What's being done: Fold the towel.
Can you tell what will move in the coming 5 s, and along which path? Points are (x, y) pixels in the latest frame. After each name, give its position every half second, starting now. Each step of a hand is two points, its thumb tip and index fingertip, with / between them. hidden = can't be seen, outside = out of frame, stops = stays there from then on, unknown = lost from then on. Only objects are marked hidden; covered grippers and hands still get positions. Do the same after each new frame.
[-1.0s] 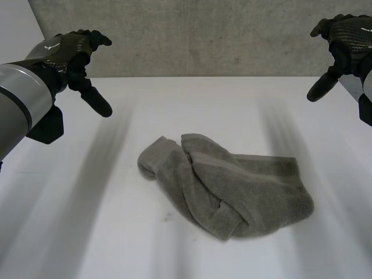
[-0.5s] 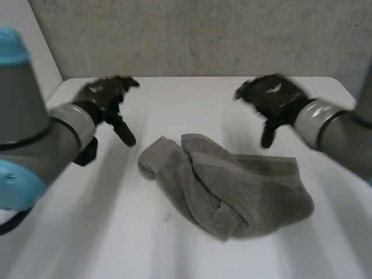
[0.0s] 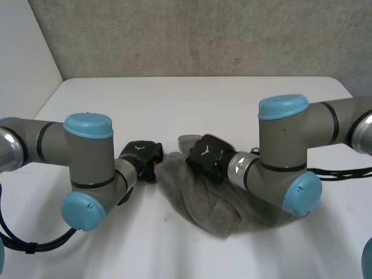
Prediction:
gray towel: (227, 188) (221, 198) (216, 207) (213, 208) (211, 207) (210, 199) (212, 162) (194, 108) (196, 142) (196, 153) (194, 152)
left robot hand: (152, 180)/(160, 162) (131, 185)/(146, 146) (109, 190)/(133, 129) (115, 202)/(137, 147) (128, 215)/(146, 174) (137, 213)/(151, 185) (131, 148)/(140, 132) (106, 123)/(112, 113) (98, 170)/(103, 159) (94, 181)/(99, 170) (93, 182)/(98, 170)
right robot hand: (201, 174)/(188, 163) (245, 179)/(228, 152) (290, 184)/(268, 141) (299, 173)/(278, 136) (298, 158)/(282, 133) (300, 136)/(287, 121) (312, 89)/(301, 72) (290, 100)/(278, 84) (288, 176)/(264, 147) (293, 204)/(270, 176) (302, 206)/(285, 183)

